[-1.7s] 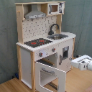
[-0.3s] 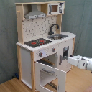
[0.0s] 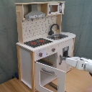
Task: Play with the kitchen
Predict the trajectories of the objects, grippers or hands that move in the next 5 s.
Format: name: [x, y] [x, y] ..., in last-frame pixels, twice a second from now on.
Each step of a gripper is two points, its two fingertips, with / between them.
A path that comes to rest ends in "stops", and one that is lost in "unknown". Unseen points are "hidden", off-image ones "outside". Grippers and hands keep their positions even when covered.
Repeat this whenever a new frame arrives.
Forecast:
gripper: [63, 57]/[68, 57] [60, 59]/[64, 58] [57, 61]/[60, 60] [56, 64]/[58, 64] [53, 69]/[55, 69] [50, 72]/[51, 74] [45, 73]/[47, 75] [42, 74]/[44, 77] [42, 76]/[45, 81] [44, 77]/[47, 82] [46, 78]/[49, 84]

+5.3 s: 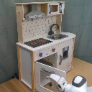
white oven door with window: [50, 81] [50, 81] [50, 81] [51, 80] [51, 78] [50, 74] [49, 72] [48, 71] [47, 70] stops
gripper: [47, 78]/[50, 85] [49, 77]/[51, 84] [52, 77]/[53, 84] [55, 74]/[56, 82] [58, 70]/[59, 77] [59, 64]/[59, 71] [56, 59]/[56, 66] [54, 58]/[54, 65] [55, 57]/[55, 64] [57, 58]/[58, 65] [58, 57]/[58, 64]

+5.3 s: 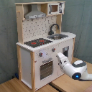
gripper: [57, 56]/[59, 63] [57, 55]/[59, 61] [56, 55]/[59, 61] [55, 56]/[59, 60] [54, 56]/[60, 59] [55, 56]/[60, 58] [55, 56]/[62, 56] [57, 55]/[63, 55] [57, 54]/[63, 53] [58, 53]/[63, 51] [57, 52]/[63, 50]

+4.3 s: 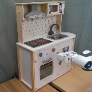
gripper: [58, 53]/[63, 52] [57, 52]/[63, 50] [57, 51]/[63, 49] [57, 50]/[62, 48] [56, 51]/[60, 49] [55, 51]/[59, 49] [52, 50]/[57, 49] [52, 50]/[54, 49] [53, 50]/[53, 50] stops

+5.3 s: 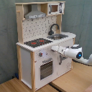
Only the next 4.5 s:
gripper: [53, 50]/[53, 50] [53, 50]/[53, 50] [53, 50]/[53, 50] [53, 50]/[53, 50] [53, 50]/[53, 50] [53, 48]/[53, 51] [53, 48]/[55, 54] [54, 48]/[56, 54] [54, 47]/[56, 52] [54, 43]/[56, 48]

